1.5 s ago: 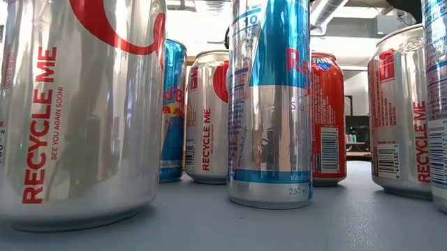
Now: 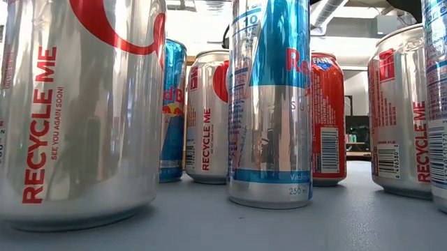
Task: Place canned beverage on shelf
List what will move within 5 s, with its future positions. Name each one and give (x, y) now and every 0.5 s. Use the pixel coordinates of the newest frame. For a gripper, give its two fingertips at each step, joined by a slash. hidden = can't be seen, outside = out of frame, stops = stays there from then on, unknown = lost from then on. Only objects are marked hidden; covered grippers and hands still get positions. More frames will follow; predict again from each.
robot's left gripper: outside outside outside outside outside outside (244, 0)/outside (285, 49)/(293, 37) (290, 82)/(300, 75) (290, 94)/(302, 93) (289, 97)/(301, 97)
robot's right gripper: (279, 107)/(298, 103) (278, 106)/(297, 102) (277, 108)/(298, 103) (278, 105)/(300, 100) (279, 92)/(301, 88) (304, 10)/(324, 14) outside outside outside stops

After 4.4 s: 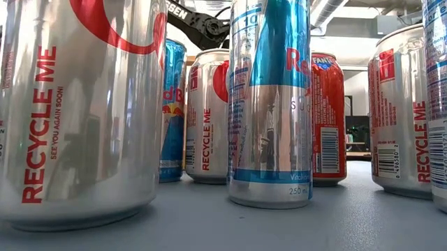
robot's left gripper: (291, 91)/(303, 89) (290, 96)/(302, 96) (288, 97)/(301, 97) (287, 105)/(300, 104) (289, 108)/(297, 108) (298, 101)/(303, 98) (282, 57)/(281, 48) (240, 40)/(239, 38) (246, 69)/(248, 67) (246, 82)/(249, 82) (250, 96)/(253, 95)

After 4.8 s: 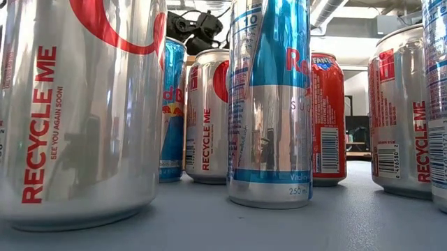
robot's left gripper: (251, 85)/(255, 84) (250, 97)/(254, 96) (250, 104)/(255, 103) (248, 108)/(253, 106) (246, 109)/(251, 108) (246, 109)/(252, 107) (248, 106)/(255, 103) (248, 95)/(254, 92) (231, 18)/(233, 5) outside outside
robot's right gripper: outside outside outside outside outside outside outside outside (323, 49)/(343, 48) (285, 86)/(285, 86) (266, 110)/(266, 110)

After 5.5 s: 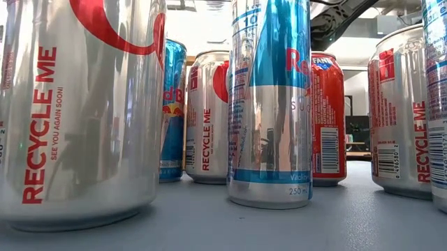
robot's left gripper: outside outside outside outside outside outside outside outside (193, 23)/outside (191, 45)/(151, 26) (193, 67)/(154, 51)
robot's right gripper: (256, 117)/(256, 117) (248, 110)/(248, 110) (246, 101)/(246, 101) (272, 42)/(272, 42) outside outside outside/(356, 29) (363, 2)/(346, 34) (363, 1)/(346, 33) outside/(345, 33) outside/(343, 31)

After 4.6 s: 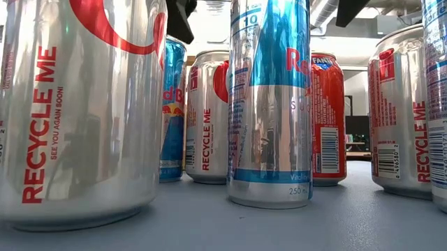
blue Red Bull can: (160, 110) (160, 110) (160, 106) (161, 86) (161, 65) hidden hidden hidden hidden hidden hidden
robot's left gripper: (193, 44)/(155, 26) (196, 61)/(158, 44) (195, 62)/(159, 45) (189, 65)/(159, 49) (187, 35)/(159, 16) outside outside outside outside (85, 50)/(68, 35) (26, 100)/(14, 89)
robot's right gripper: outside/(345, 32) outside/(344, 30) outside/(345, 24) outside/(344, 23) outside/(342, 23) outside/(342, 23) outside/(342, 23) outside/(340, 24) outside/(334, 18) outside/(328, 18) (336, 5)/(325, 31)

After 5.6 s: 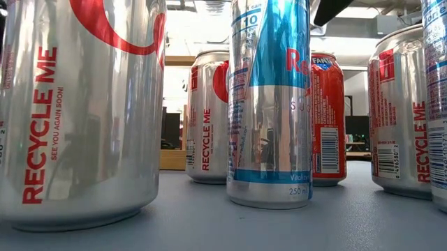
robot's left gripper: outside outside outside outside outside outside outside outside (24, 58)/outside outside outside
robot's right gripper: (332, 2)/(321, 30) outside/(319, 28) (320, 1)/(313, 30) (309, 2)/(305, 29) (302, 6)/(299, 31) outside/(308, 26) outside/(310, 25) outside/(308, 25) (313, 2)/(304, 27) outside outside

